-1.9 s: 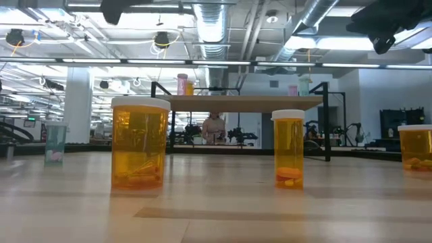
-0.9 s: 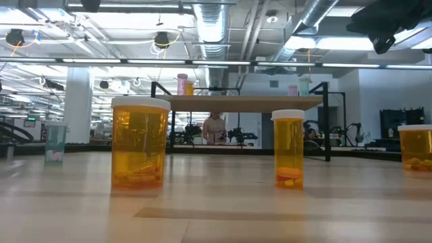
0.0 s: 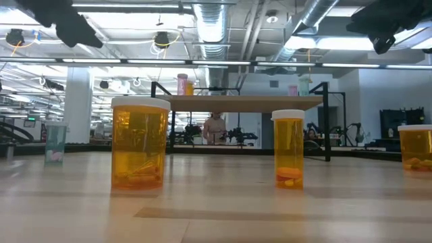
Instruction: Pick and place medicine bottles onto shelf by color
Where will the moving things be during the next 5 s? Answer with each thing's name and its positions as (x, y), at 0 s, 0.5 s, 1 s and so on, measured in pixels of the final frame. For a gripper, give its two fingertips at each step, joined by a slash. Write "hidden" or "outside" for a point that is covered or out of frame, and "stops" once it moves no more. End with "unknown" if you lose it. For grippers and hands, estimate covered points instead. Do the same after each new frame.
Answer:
robot's right gripper: (352, 20)/(347, 29) (352, 20)/(348, 30) (352, 20)/(347, 30) (361, 37)/(354, 46) (379, 71)/(373, 76) (403, 86)/(392, 94) (421, 98)/(401, 108) (413, 106)/(398, 115) (402, 118)/(404, 124) (395, 122)/(416, 127) (406, 137)/outside

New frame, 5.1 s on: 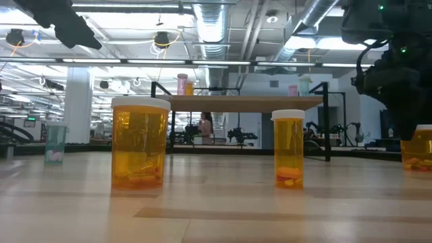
wide amber pill bottle with white cap: (420, 148) (420, 148) (420, 148) (420, 148) (419, 148) (419, 148) (419, 147) (421, 147) (428, 148) stops
robot's right gripper: (406, 139)/outside (406, 139)/(428, 138) (408, 139)/(426, 138) (408, 139)/(426, 138) (406, 137)/(425, 136) (402, 128)/(421, 128) (401, 128)/(418, 128) (402, 127)/(414, 128) (403, 129)/(415, 128) (398, 129)/(411, 129) (407, 130)/(428, 129)

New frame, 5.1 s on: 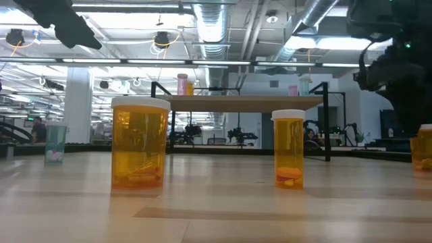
wide amber pill bottle with white cap: (429, 148) (430, 148) (430, 147) (430, 146) (406, 131) (362, 105) (318, 78) (285, 62) (279, 61) (276, 60) (270, 56)
robot's right gripper: (410, 135)/outside (412, 140)/outside (413, 140)/(431, 139) (416, 139)/(431, 139) (394, 122)/(409, 124) (344, 92)/(359, 98) (303, 64)/(316, 73) (276, 51)/(289, 64) (273, 50)/(284, 62) (272, 50)/(283, 62) (267, 44)/(275, 57)

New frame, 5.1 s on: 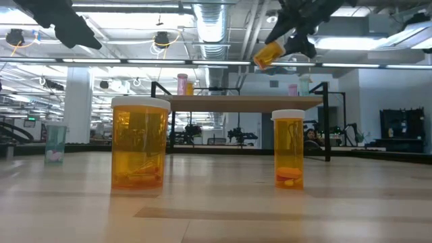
wide amber pill bottle with white cap: (269, 55) (267, 50) (268, 66) (267, 81) (268, 87) (270, 89) stops
robot's right gripper: (266, 43)/(273, 56) (265, 36)/(270, 47) (263, 59)/(270, 66) (261, 76)/(268, 81) (262, 82)/(269, 85) (264, 83)/(270, 86) (268, 87)/(273, 90) (264, 87)/(270, 90) (262, 86)/(269, 90) (261, 72)/(270, 77) (263, 32)/(274, 40)

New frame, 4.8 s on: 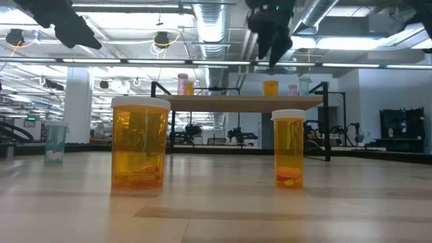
translucent teal pill bottle: (55, 143) (55, 143) (55, 143) (55, 143) (55, 143) (55, 143) (55, 143) (55, 143) (55, 143) (61, 147) (68, 152)
robot's left gripper: (100, 48)/(93, 38) (100, 48)/(93, 38) (100, 48)/(93, 38) (100, 48)/(93, 38) (100, 48)/(93, 38) (100, 48)/(93, 38) (111, 45)/(113, 34) (120, 64)/(122, 52) (82, 97)/(86, 85) (56, 120)/(59, 118) (61, 126)/(62, 124)
robot's right gripper: (263, 59)/(273, 67) (280, 17)/(291, 24) (317, 39)/(325, 44) (314, 16)/(328, 29) (314, 39)/(324, 48) (301, 26)/(308, 35) (302, 24)/(308, 33) stops

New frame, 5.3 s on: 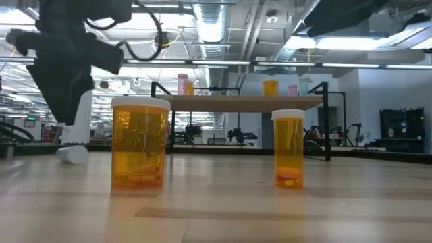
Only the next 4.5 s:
translucent teal pill bottle: (72, 155) (72, 154) (73, 154) (119, 123) (231, 81) (315, 155) stops
robot's left gripper: (69, 125)/(62, 123) (76, 153)/(52, 158) (87, 159)/(68, 165) (104, 145)/(97, 148) (210, 34)/(215, 30) (217, 34)/(223, 31) (220, 20)/(225, 16) (202, 28)/(206, 22) (212, 53)/(215, 44) (131, 35)/(120, 15)
robot's right gripper: (305, 24)/(309, 34) (305, 25)/(308, 34) (304, 25)/(308, 33) (305, 25)/(308, 33) (304, 24)/(308, 32) (309, 27)/(311, 33) (308, 24)/(309, 32) (303, 24)/(307, 35) (295, 32)/(301, 44) (299, 34)/(303, 47)

